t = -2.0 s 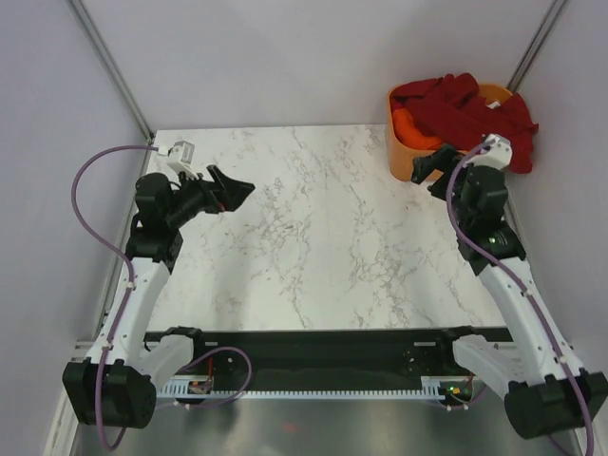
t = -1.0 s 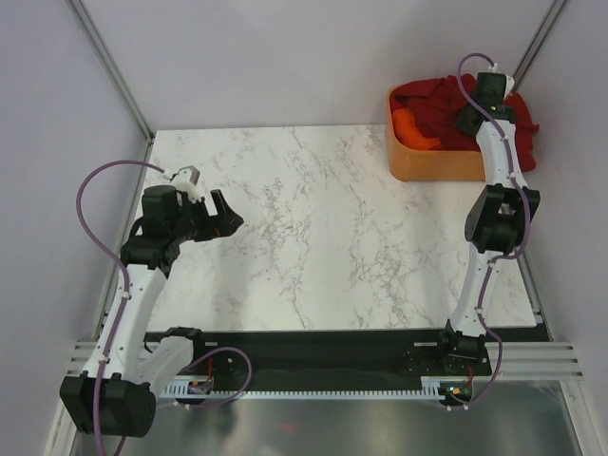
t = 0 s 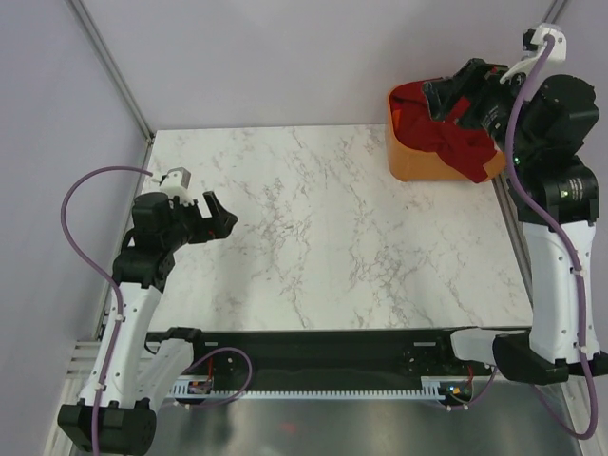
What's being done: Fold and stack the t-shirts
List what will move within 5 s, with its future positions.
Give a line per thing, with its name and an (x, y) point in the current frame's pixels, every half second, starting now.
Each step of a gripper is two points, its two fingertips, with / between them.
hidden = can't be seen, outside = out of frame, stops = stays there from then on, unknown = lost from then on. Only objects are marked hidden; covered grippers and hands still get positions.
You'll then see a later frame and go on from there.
dark red t-shirt: (447, 125) (445, 116) (445, 118) (294, 171) (248, 255) (248, 255) (248, 255) (248, 255) (247, 253) (239, 236) (248, 254)
robot's left gripper: (205, 221)/(235, 217) (205, 221)/(235, 218) (206, 222)/(235, 218) (196, 217)/(227, 212) (188, 227)/(220, 218) (216, 234)/(231, 226) (225, 242)/(240, 232) (233, 231)/(235, 230) (226, 212)/(226, 212) (166, 203)/(166, 203) (164, 230)/(164, 230)
robot's right gripper: (424, 82)/(460, 85) (404, 137)/(434, 143) (421, 119)/(421, 119) (405, 98)/(446, 97) (324, 249)/(355, 244) (304, 258)/(332, 252) (305, 259)/(333, 251) (308, 265)/(336, 256) (310, 262)/(338, 254) (272, 232)/(297, 227) (277, 254)/(303, 248)

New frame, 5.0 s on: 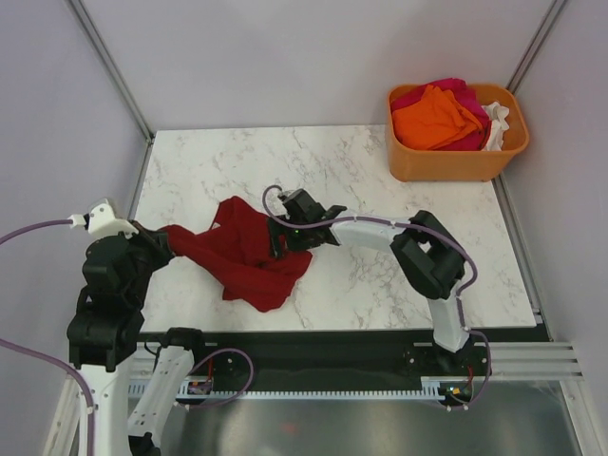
dark red t-shirt: (248, 254) (250, 257) (252, 247) (271, 204) (277, 219) (269, 226) (269, 227) (281, 229) (287, 226) stops
robot's left gripper: (163, 230)/(163, 230) (166, 231)/(166, 231) (171, 230)/(171, 230) (161, 187)/(161, 187) (184, 208)/(184, 208) (174, 216)/(174, 216) (180, 223)/(180, 223) (180, 224)/(180, 224) (188, 224)/(188, 224) (193, 224)/(193, 224) (195, 229)/(195, 229)
robot's right gripper: (272, 253)/(298, 247) (297, 262)/(324, 259) (307, 266)/(307, 266) (318, 128)/(342, 126) (357, 210)/(390, 206) (338, 210)/(364, 211) (336, 209)/(338, 210) (361, 225)/(361, 225) (330, 133)/(340, 136) (343, 178)/(370, 185) (336, 165)/(359, 170)

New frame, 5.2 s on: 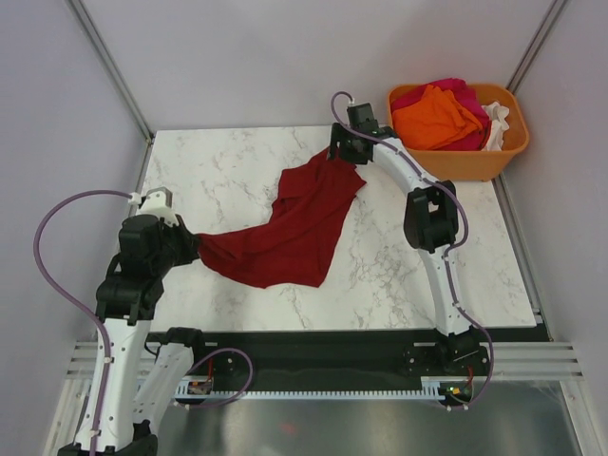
dark red t-shirt: (290, 225) (290, 225) (291, 223) (291, 221) (291, 221) (291, 221) (291, 221) (289, 222) (270, 216) (264, 223) (281, 247)
robot's left gripper: (198, 237)/(198, 237) (198, 236)/(198, 236) (197, 236)/(197, 236) (196, 235)/(196, 235) (195, 234)/(195, 234) (196, 233)/(196, 233) (196, 234)/(196, 234) (195, 234)/(195, 234) (169, 205)/(169, 205) (92, 184)/(92, 184) (144, 103)/(144, 103)
robot's right gripper: (328, 158)/(348, 162) (313, 172)/(331, 171) (322, 166)/(341, 165) (323, 154)/(344, 157) (326, 148)/(341, 151) (327, 156)/(338, 158) (332, 164)/(334, 164) (338, 158)/(338, 158) (372, 109)/(373, 109) (512, 127)/(512, 127) (430, 104)/(430, 104)

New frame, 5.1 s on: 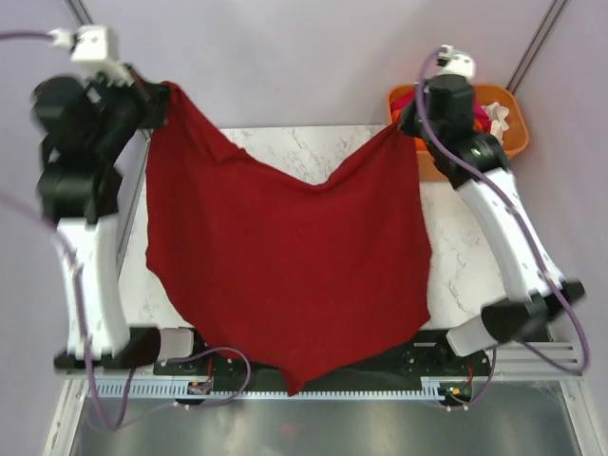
dark red t-shirt: (283, 251) (292, 246) (302, 243) (302, 243) (300, 240) (294, 229) (289, 223) stops
robot's left gripper: (170, 85)/(170, 85) (204, 145)/(230, 139) (193, 151)/(220, 145) (217, 196)/(239, 188) (219, 192)/(239, 185) (212, 168)/(233, 160) (189, 159)/(215, 148) (197, 266)/(219, 246) (198, 260)/(218, 236) (202, 255)/(216, 239) (202, 257)/(214, 243)
robot's right gripper: (407, 110)/(407, 110) (352, 138)/(380, 144) (340, 151)/(370, 153) (351, 195)/(381, 195) (351, 196)/(380, 196) (347, 197)/(376, 197) (346, 199)/(374, 200) (334, 230)/(363, 227) (280, 304)/(292, 298) (237, 305)/(243, 303) (230, 309)/(235, 308)

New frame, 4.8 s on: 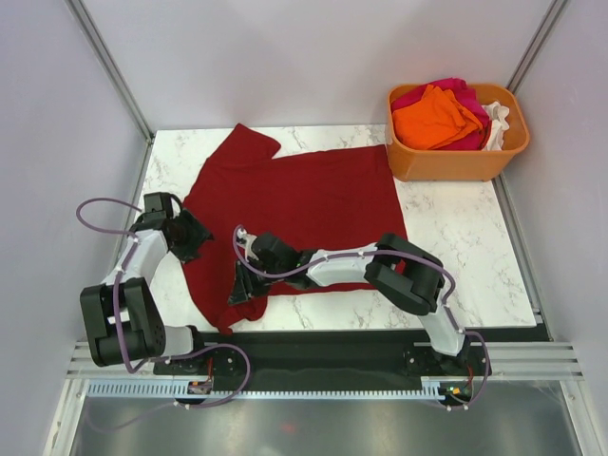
robot's left gripper: (200, 254)/(214, 239) (203, 258)/(215, 245) (201, 244)/(213, 231) (194, 247)/(215, 228) (218, 298)/(242, 282) (209, 311)/(237, 294) (225, 330)/(246, 316) (230, 321)/(248, 308) (233, 322)/(242, 315) (240, 313)/(240, 313) (244, 310)/(244, 310)
robot's right gripper: (230, 303)/(235, 301) (230, 322)/(235, 321) (254, 354)/(258, 351) (268, 259)/(280, 255) (291, 241)/(314, 238) (252, 212)/(266, 216) (283, 211)/(294, 219) (285, 190)/(296, 194) (290, 197)/(302, 201) (364, 216)/(386, 225) (395, 268)/(419, 282)

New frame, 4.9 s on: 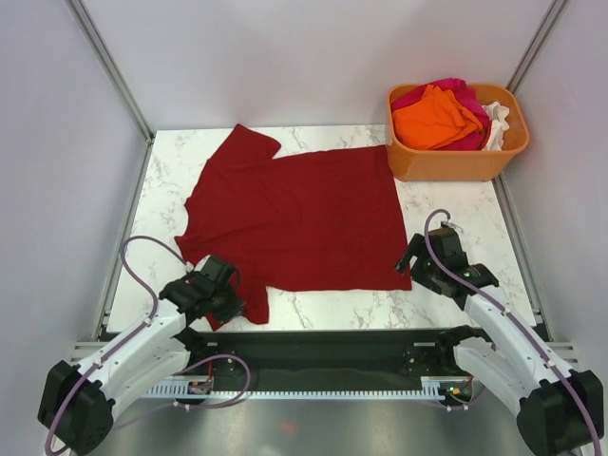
dark red t-shirt: (288, 224) (288, 224) (288, 224) (289, 223) (291, 219) (290, 207) (292, 204) (292, 202) stops
robot's left gripper: (243, 310)/(243, 310) (245, 307)/(245, 307) (246, 306)/(246, 306) (247, 301)/(247, 301) (230, 282)/(230, 282) (243, 234)/(243, 234) (244, 199)/(244, 199) (238, 187)/(238, 187) (221, 185)/(221, 185) (210, 180)/(233, 186) (210, 196)/(227, 196)
robot's right gripper: (395, 265)/(419, 279) (393, 281)/(414, 294) (396, 284)/(407, 290) (401, 282)/(401, 282) (405, 268)/(405, 268) (395, 220)/(395, 220) (389, 202)/(389, 202) (393, 206)/(393, 206) (392, 201)/(392, 201) (383, 188)/(409, 201) (363, 190)/(391, 198)

